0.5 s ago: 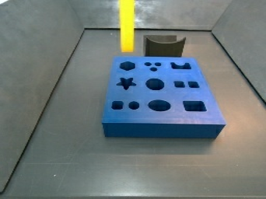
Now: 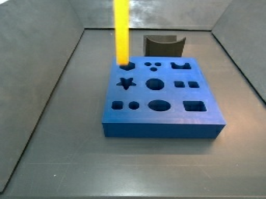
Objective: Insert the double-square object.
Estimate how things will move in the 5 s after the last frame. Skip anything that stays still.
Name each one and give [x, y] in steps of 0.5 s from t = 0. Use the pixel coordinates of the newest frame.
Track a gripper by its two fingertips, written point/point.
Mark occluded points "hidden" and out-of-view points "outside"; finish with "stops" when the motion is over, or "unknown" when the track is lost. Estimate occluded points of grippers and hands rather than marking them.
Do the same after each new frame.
yellow double-square peg: [122, 24] [130, 24] [139, 24] [149, 24] [164, 26] [179, 27] [194, 31] [198, 32] [198, 33] [195, 35] [196, 38]
robot gripper: outside outside outside outside outside [197, 5]/[186, 4] [206, 13]/[196, 10] [208, 17]/[199, 14] [206, 20]/[199, 17] [201, 24]/[196, 20] [200, 28]/[197, 23]

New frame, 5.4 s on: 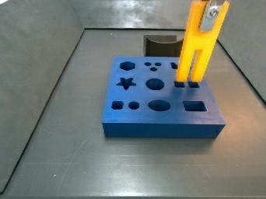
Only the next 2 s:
yellow double-square peg: [201, 40] [197, 48] [195, 54] [192, 61] [191, 65]
robot gripper: [205, 30]/[202, 26] [202, 39]/[199, 34] [199, 46]/[197, 41] [196, 54]/[194, 49] [194, 59]/[192, 54]

